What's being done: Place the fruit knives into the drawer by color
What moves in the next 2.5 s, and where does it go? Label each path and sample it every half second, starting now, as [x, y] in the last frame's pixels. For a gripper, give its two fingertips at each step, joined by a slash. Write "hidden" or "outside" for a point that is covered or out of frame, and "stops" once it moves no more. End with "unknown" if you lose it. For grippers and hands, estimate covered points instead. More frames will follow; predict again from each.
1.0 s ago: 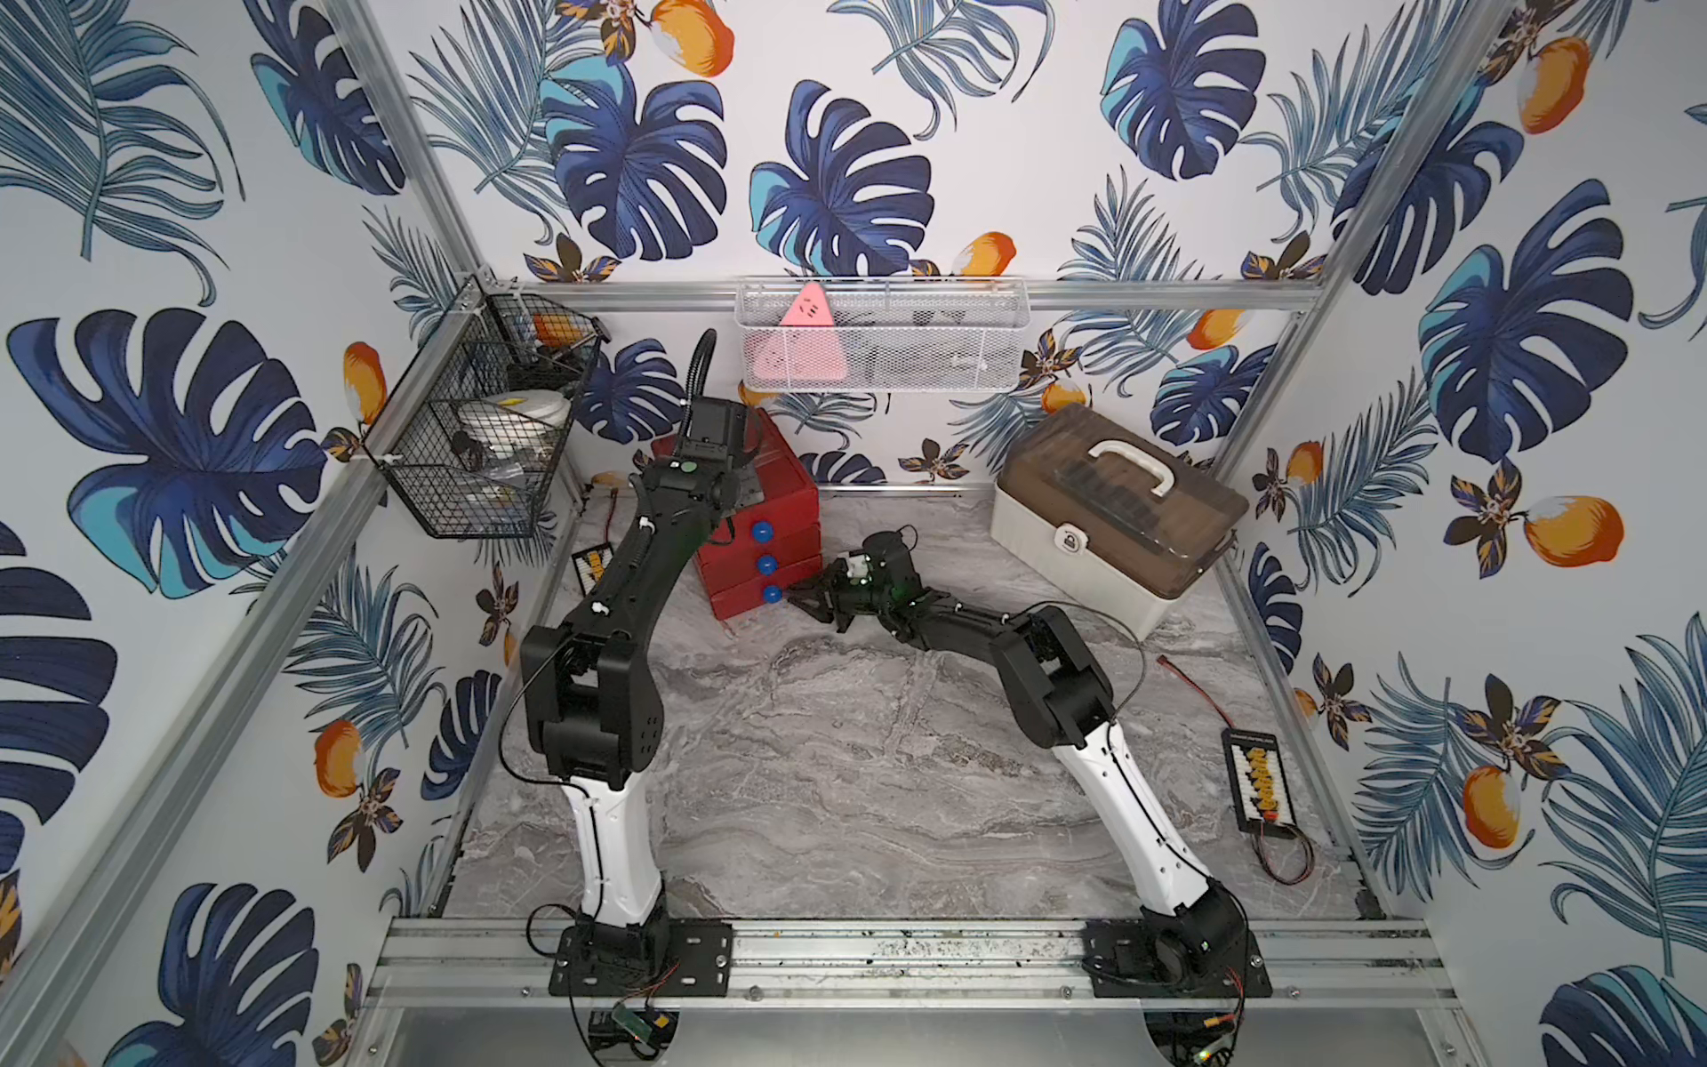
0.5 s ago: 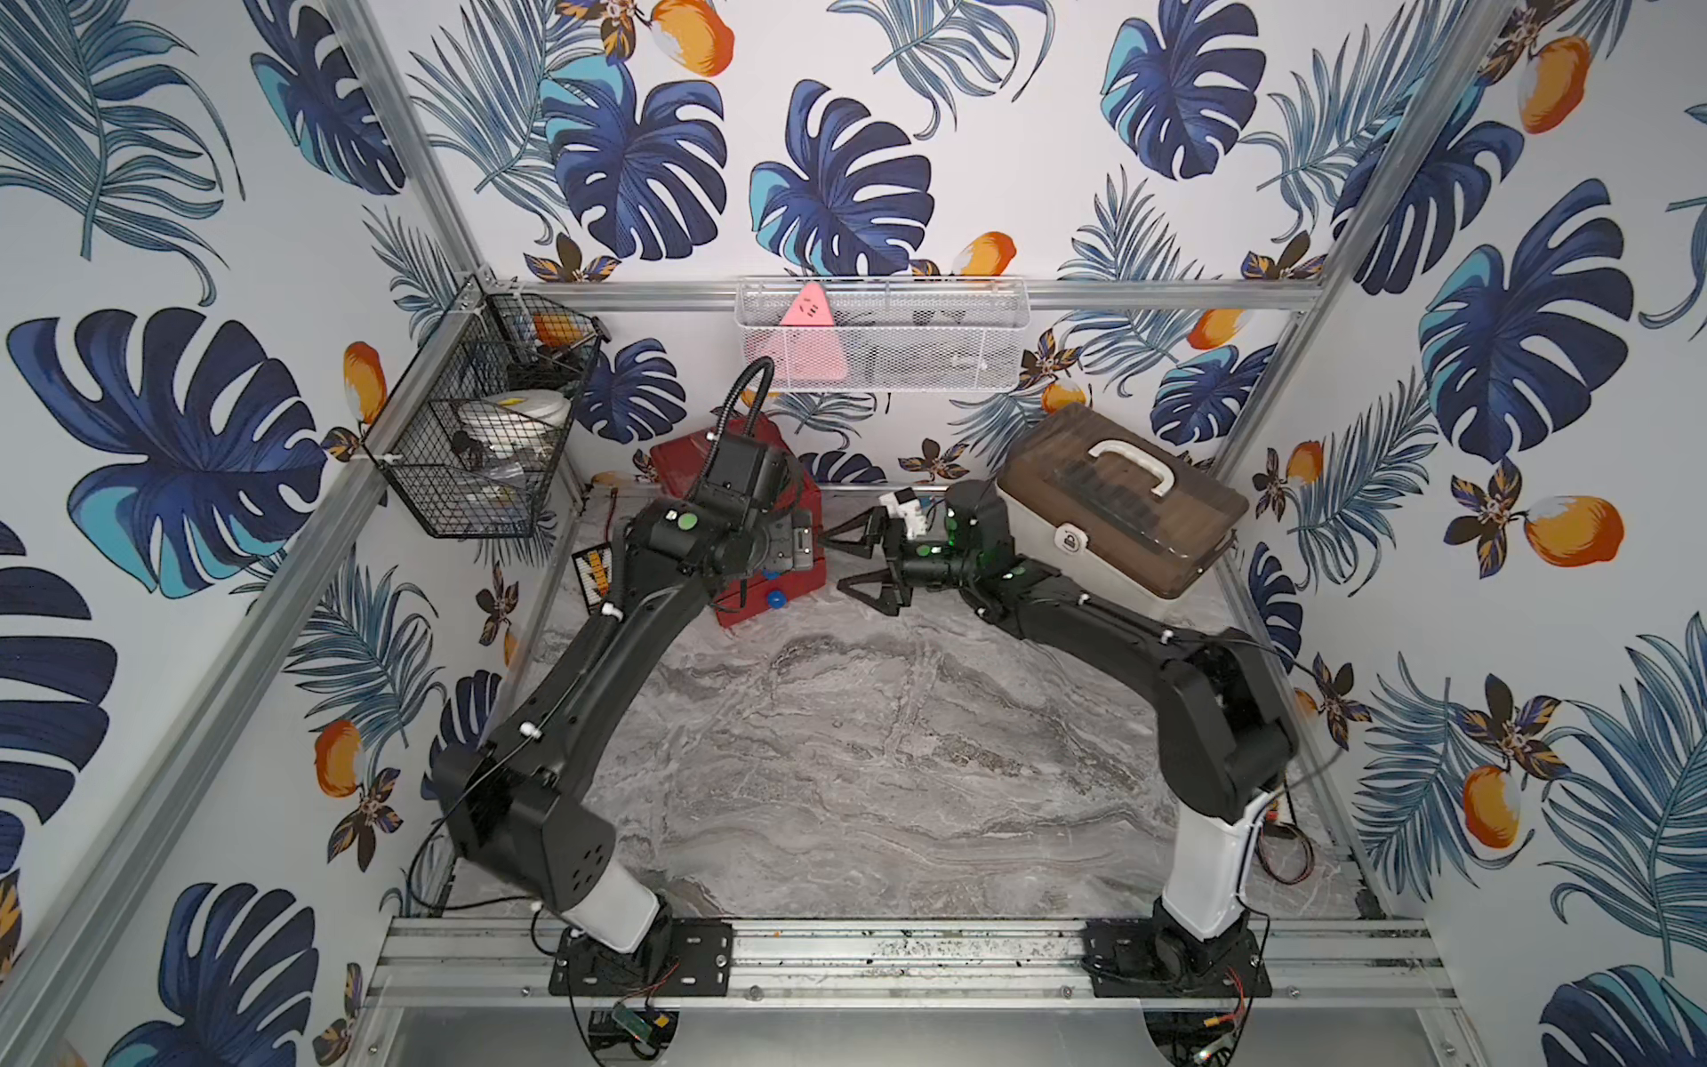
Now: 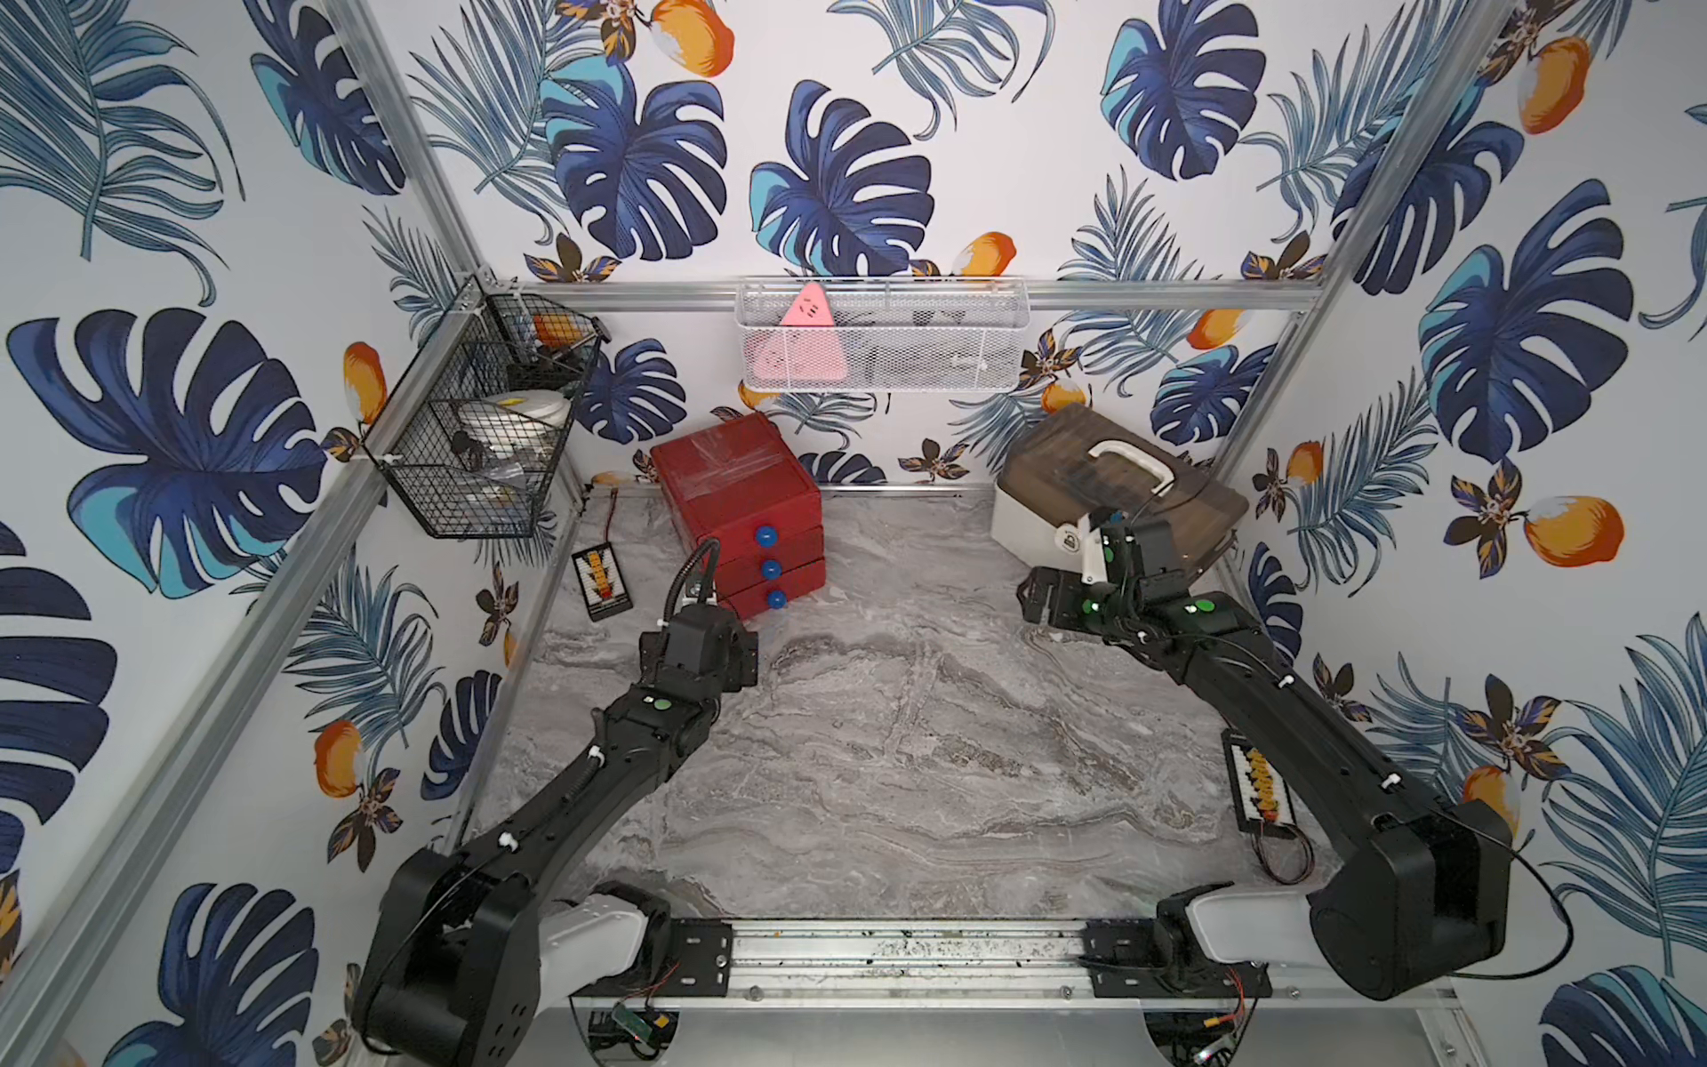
robot's right gripper: [1020, 591]/[1084, 603] [1087, 646]/[1146, 664] [1098, 639]/[1152, 657] [1048, 646]/[1106, 643] stops

